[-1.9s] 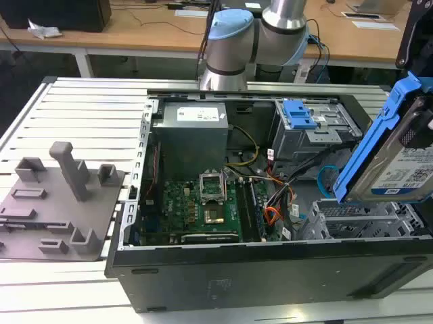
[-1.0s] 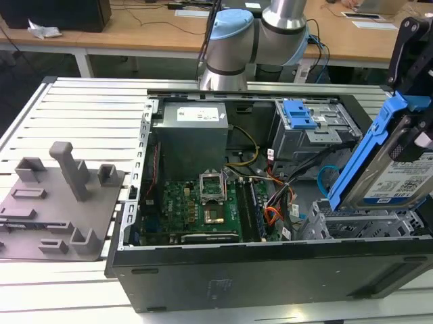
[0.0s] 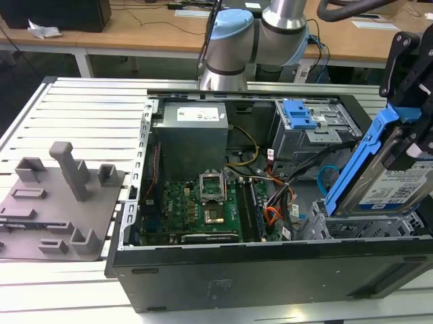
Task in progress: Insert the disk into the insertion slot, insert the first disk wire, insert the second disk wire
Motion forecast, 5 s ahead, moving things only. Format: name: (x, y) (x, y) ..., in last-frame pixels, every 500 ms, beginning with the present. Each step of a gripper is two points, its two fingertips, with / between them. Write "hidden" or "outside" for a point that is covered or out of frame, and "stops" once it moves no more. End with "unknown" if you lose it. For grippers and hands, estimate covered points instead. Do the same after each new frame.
hard disk in blue caddy: (391, 167) (388, 170) (386, 172) (384, 174) (383, 175) (383, 169) (382, 165) (380, 168) (378, 171) (376, 174) (373, 179)
gripper: (383, 144)/(396, 162) (380, 148)/(393, 166) (378, 151)/(390, 169) (376, 153)/(389, 171) (375, 156)/(387, 174) (376, 148)/(388, 165) (374, 143)/(385, 160) (373, 145)/(384, 161) (370, 148)/(381, 165) (367, 153)/(377, 169) (364, 158)/(374, 174)

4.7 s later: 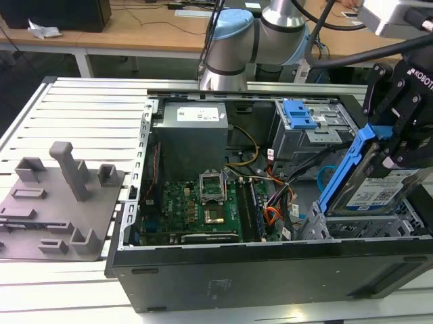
hard disk in blue caddy: (375, 176) (371, 181) (367, 187) (362, 196) (357, 205) (352, 214) (350, 217) stops
gripper: (366, 155)/(376, 171) (363, 159)/(373, 175) (359, 165)/(368, 181) (357, 168)/(366, 185) (356, 169)/(365, 185) (355, 167)/(367, 187) (356, 170)/(365, 185) (360, 177)/(360, 178) (360, 177)/(360, 178) (361, 177)/(361, 178) (373, 177)/(373, 177)

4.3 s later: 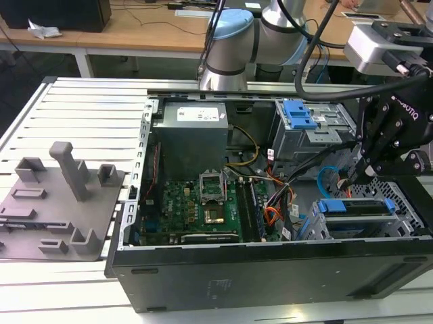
gripper: (360, 177)/(360, 178) (367, 177)/(367, 177) (373, 178)/(373, 179) (370, 182)/(370, 182) (367, 186)/(368, 186) (364, 191)/(365, 191) (369, 191)/(369, 192) (370, 192)/(370, 192) (370, 192)/(370, 192) (371, 192)/(371, 192) (378, 183)/(378, 183)

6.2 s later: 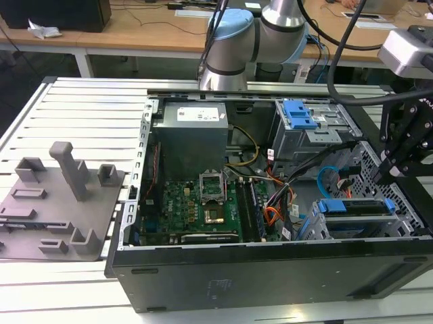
gripper: (383, 177)/(383, 178) (380, 173)/(385, 181) (377, 168)/(390, 186) (372, 160)/(384, 178) (367, 151)/(377, 168) (361, 145)/(371, 161) (356, 144)/(366, 160) (354, 149)/(363, 164) (351, 152)/(360, 167) (349, 156)/(357, 171) (348, 158)/(356, 173)

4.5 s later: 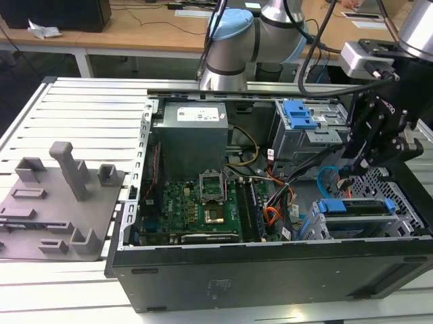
gripper: (349, 156)/(357, 171) (348, 158)/(356, 173) (348, 158)/(356, 172) (351, 164)/(352, 167) (351, 164)/(352, 167) (353, 164)/(355, 167) (354, 165)/(356, 168) (356, 169)/(358, 172) (358, 172)/(360, 175) (360, 175)/(362, 178) (361, 177)/(363, 181)

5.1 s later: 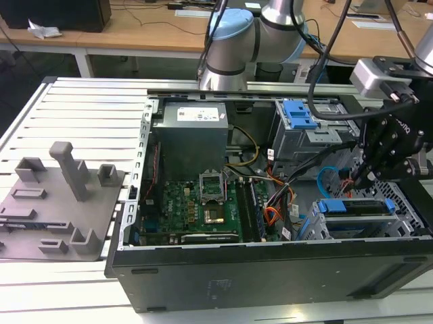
red disk power wire with black connector: (350, 186) (352, 187) (354, 188) (356, 190) (358, 192) (358, 192) stops
gripper: (362, 178)/(363, 181) (363, 181)/(365, 185) (364, 183)/(366, 187) (369, 184)/(371, 188) (371, 190)/(373, 193) (371, 191)/(374, 195) (372, 191)/(374, 195) (372, 192)/(374, 195) (371, 196)/(374, 199) stops

